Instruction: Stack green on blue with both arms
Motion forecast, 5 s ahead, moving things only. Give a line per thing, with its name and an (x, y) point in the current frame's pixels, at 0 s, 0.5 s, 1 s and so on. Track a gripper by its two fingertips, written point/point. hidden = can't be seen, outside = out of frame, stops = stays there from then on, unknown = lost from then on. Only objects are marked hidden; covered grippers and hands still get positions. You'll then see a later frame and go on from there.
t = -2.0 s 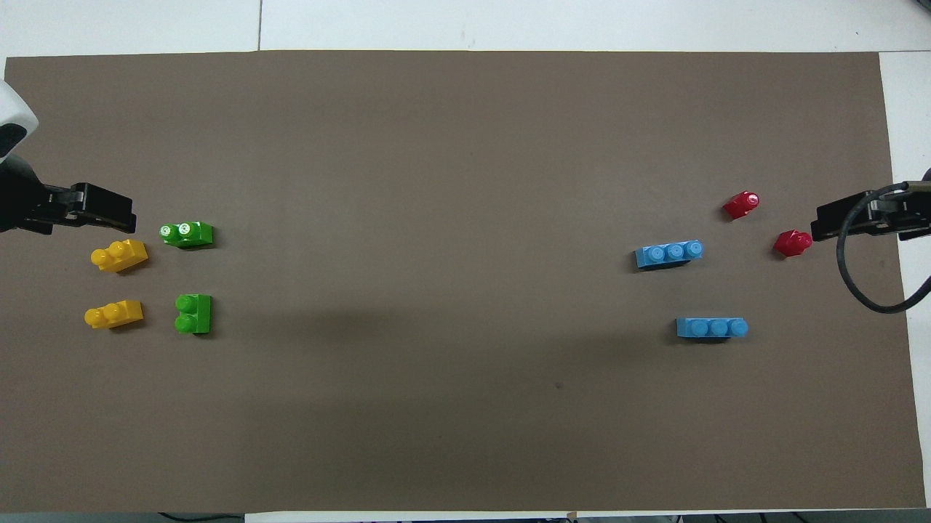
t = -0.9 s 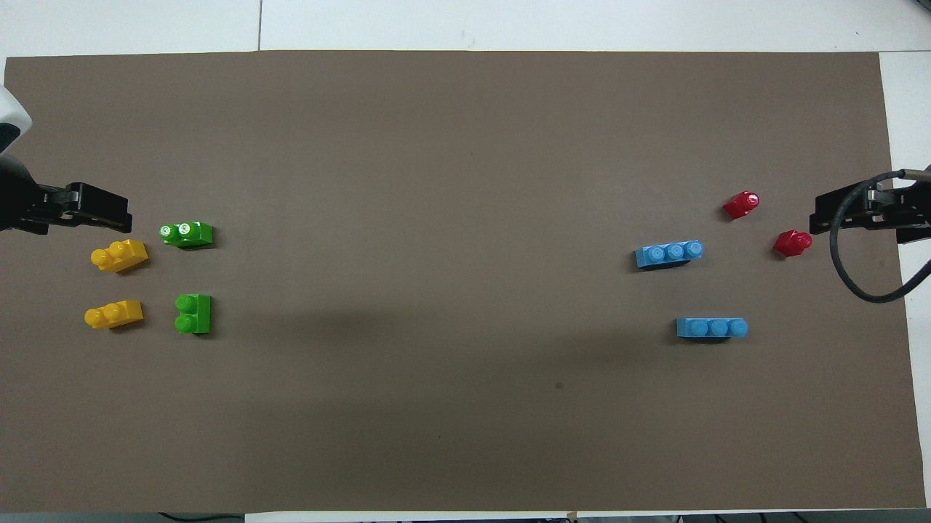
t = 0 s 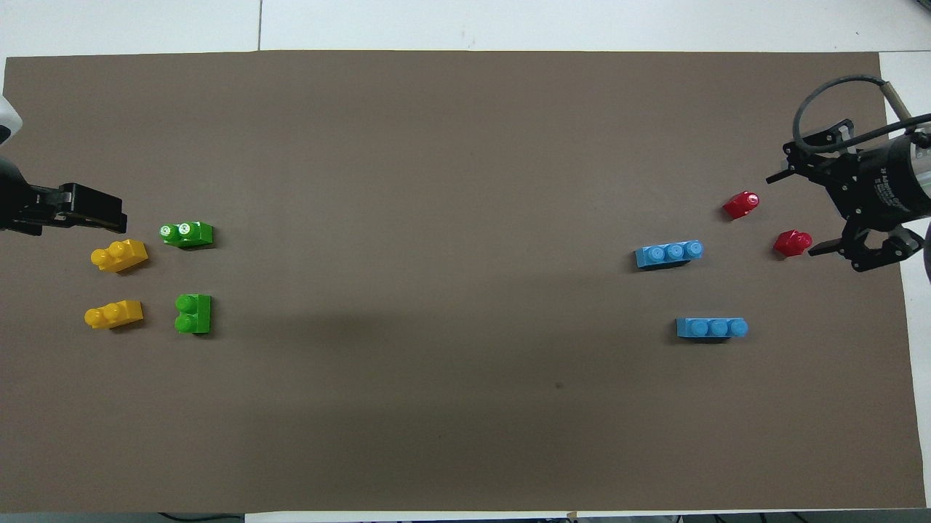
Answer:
long blue brick: (669, 254) (669, 254) (669, 254) (669, 254) (669, 254) (669, 254) (669, 254) (669, 254) (669, 254) (670, 241) (623, 202)
robot's left gripper: (116, 222)/(37, 225) (116, 248)/(39, 253) (125, 259)/(51, 264) (118, 256)/(43, 263) (115, 261)/(42, 269) (124, 268)/(52, 276) (128, 271)/(58, 279) (129, 273)/(59, 281) (135, 283)/(67, 291) (131, 291)/(62, 300) (114, 305)/(42, 315)
robot's right gripper: (813, 245)/(774, 179) (777, 251)/(752, 188) (760, 265)/(744, 206) (729, 265)/(719, 210) (713, 259)/(704, 205) (704, 262)/(692, 210) (697, 267)/(685, 217) (690, 271)/(678, 222) (682, 267)/(673, 227) (677, 250)/(674, 232) (635, 209)/(630, 188)

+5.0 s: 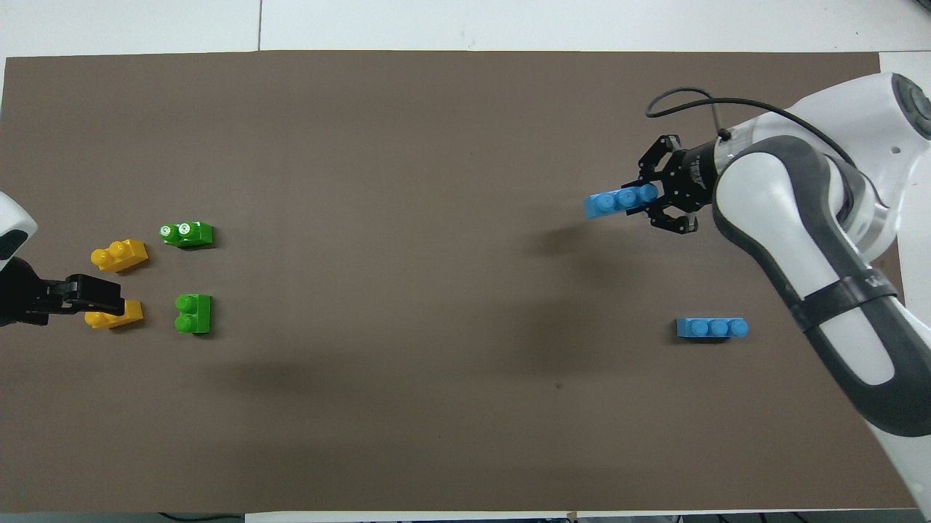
long blue brick: (621, 200) (500, 228) (447, 243) (441, 248) (448, 252) (445, 258) stops
green brick: (193, 314) (193, 314) (193, 314) (193, 314) (193, 314) (193, 314) (193, 314) (193, 314) (186, 302) (244, 290) (327, 271)
robot's left gripper: (114, 305)/(42, 315) (126, 308)/(56, 317) (144, 310)/(80, 320) (168, 309)/(108, 318) (193, 293)/(136, 302) (206, 293)/(154, 302) (209, 302)/(166, 309) (200, 305)/(181, 308) (187, 290)/(168, 297) (242, 272)/(223, 287) (333, 252)/(325, 274)
robot's right gripper: (631, 209)/(626, 189) (511, 238)/(507, 217) (459, 254)/(458, 234) (455, 259)/(455, 239) (462, 260)/(462, 241) (455, 269)/(455, 250) stops

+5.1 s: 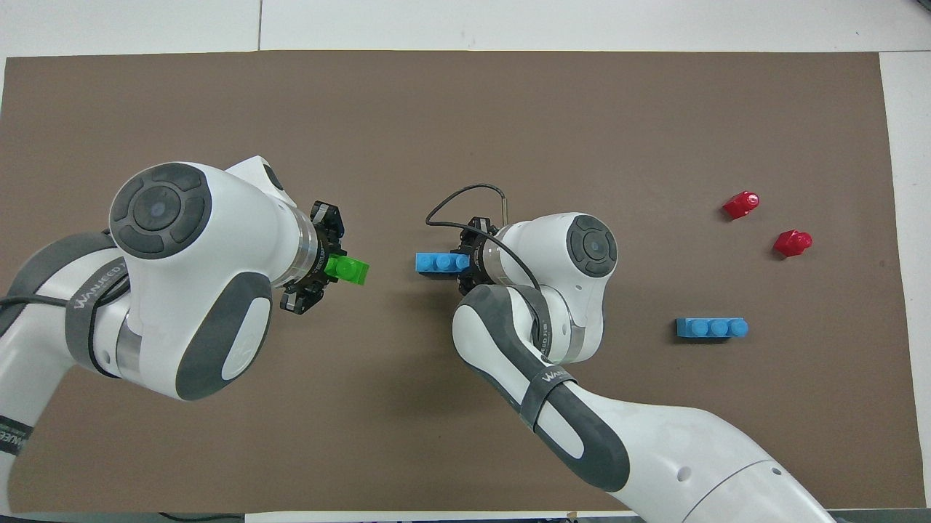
green brick: (342, 267) (371, 251) (412, 239) (428, 252) (427, 254) (431, 255) stops
robot's left gripper: (339, 251)/(333, 273) (373, 235)/(373, 257) (411, 236)/(415, 255) (420, 242)/(423, 261) (421, 242)/(424, 261) (424, 244)/(427, 263) (426, 249)/(429, 268) (425, 247)/(429, 281) (412, 228)/(418, 281) (325, 213)/(314, 275) (179, 203)/(136, 261)
robot's right gripper: (454, 272)/(455, 253) (454, 272)/(455, 253) (454, 272)/(455, 253) (454, 272)/(455, 253) (454, 272)/(455, 253) (454, 272)/(455, 253) (454, 272)/(455, 253) (454, 272)/(455, 253) (455, 273)/(456, 251) (463, 277)/(466, 227) (503, 254)/(509, 203)

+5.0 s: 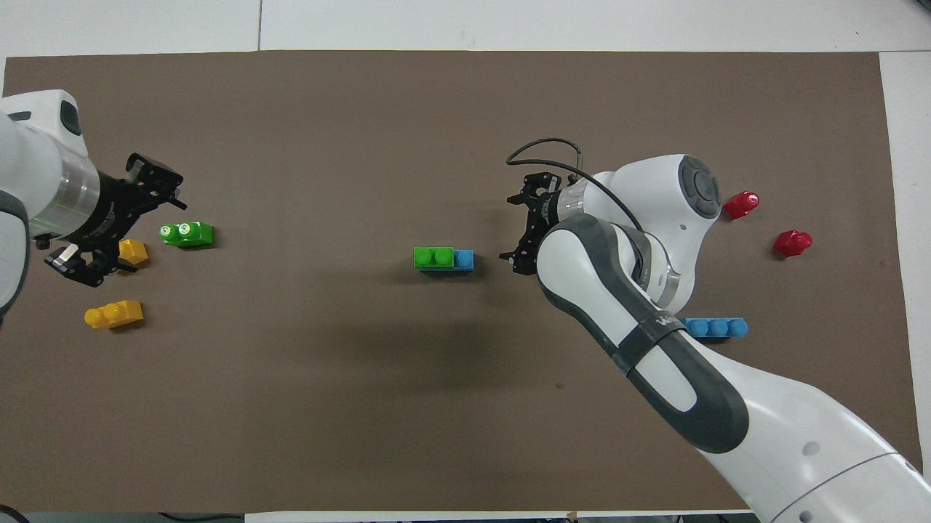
robot's left gripper: (176, 204)/(132, 262) (154, 230)/(84, 267) (118, 244)/(40, 266) (136, 245)/(60, 263) (121, 241)/(42, 253) (126, 241)/(46, 249) (134, 241)/(54, 249) (134, 241)/(54, 249) (129, 241)/(48, 249) stops
robot's right gripper: (505, 254)/(511, 202) (580, 222)/(575, 164) (732, 203)/(689, 155) (839, 210)/(767, 195) (891, 225)/(812, 221) stops

